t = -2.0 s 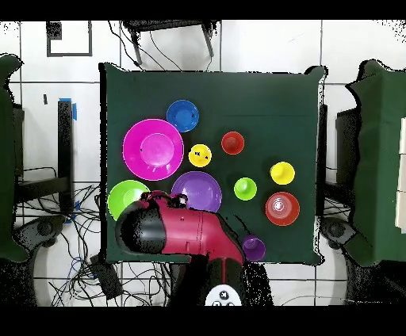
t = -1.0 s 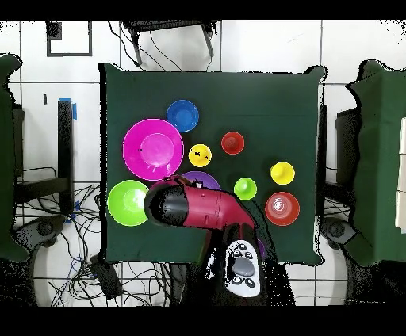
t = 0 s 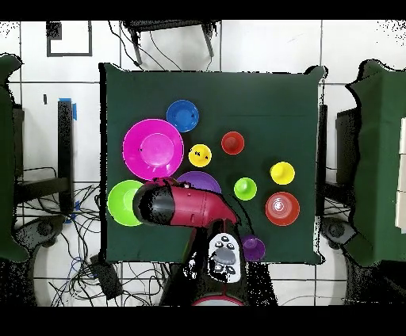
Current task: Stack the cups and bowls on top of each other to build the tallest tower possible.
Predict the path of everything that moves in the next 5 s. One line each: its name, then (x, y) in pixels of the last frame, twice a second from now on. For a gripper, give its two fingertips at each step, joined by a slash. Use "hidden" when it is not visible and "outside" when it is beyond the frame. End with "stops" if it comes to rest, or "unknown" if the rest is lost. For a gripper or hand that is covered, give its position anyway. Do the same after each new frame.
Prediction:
gripper: (169, 182)/(181, 184) (160, 180)/(173, 183) (160, 178)/(172, 182) (157, 185)/(169, 189) (152, 194)/(163, 198) (151, 199)/(163, 202) (152, 201)/(163, 205) (150, 205)/(161, 209) (150, 206)/(161, 210) (149, 203)/(160, 207) (147, 199)/(158, 203)

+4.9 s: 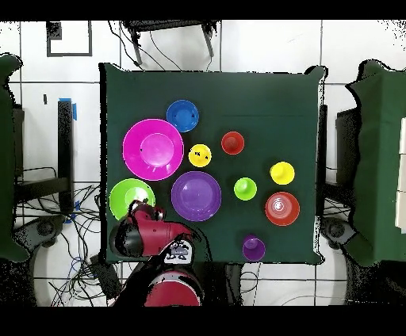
gripper: (147, 200)/(158, 204) (147, 198)/(158, 202) (148, 200)/(159, 205) (154, 205)/(155, 205) (155, 205)/(155, 205) (153, 203)/(163, 206) (154, 203)/(165, 207) (155, 203)/(166, 207) (155, 202)/(165, 206) (154, 200)/(165, 204) (152, 197)/(164, 201)

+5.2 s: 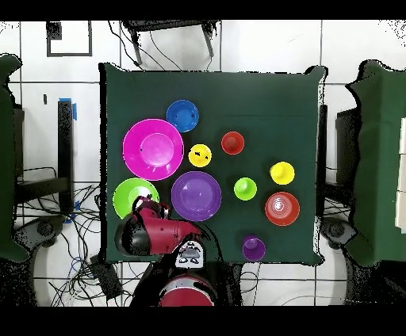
gripper: (152, 195)/(163, 200) (157, 197)/(157, 197) (157, 197)/(157, 197) (151, 195)/(163, 199) (152, 197)/(163, 202) (154, 204)/(164, 208) (158, 206)/(159, 206) (159, 206)/(160, 206) (157, 204)/(168, 208) stops

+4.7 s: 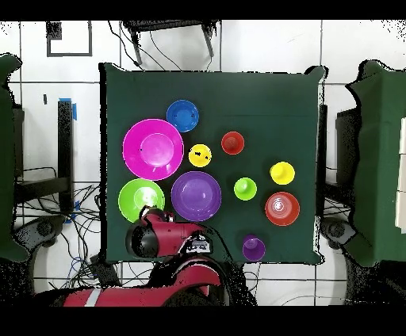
gripper: (156, 206)/(167, 210) (155, 205)/(166, 209) (154, 203)/(165, 207) (159, 205)/(159, 205) (158, 203)/(158, 203) (158, 203)/(158, 203) (153, 200)/(164, 204) (153, 200)/(164, 203) (151, 199)/(162, 203) (151, 199)/(162, 202) (155, 201)/(155, 201)

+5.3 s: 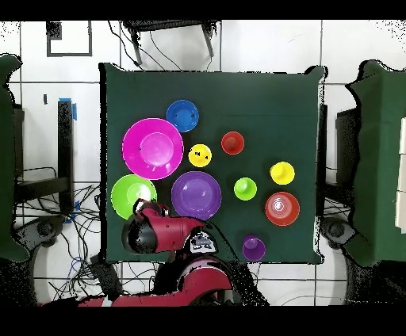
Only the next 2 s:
gripper: (155, 200)/(155, 200) (154, 199)/(154, 199) (152, 198)/(152, 198) (159, 204)/(159, 204) (167, 208)/(167, 208)

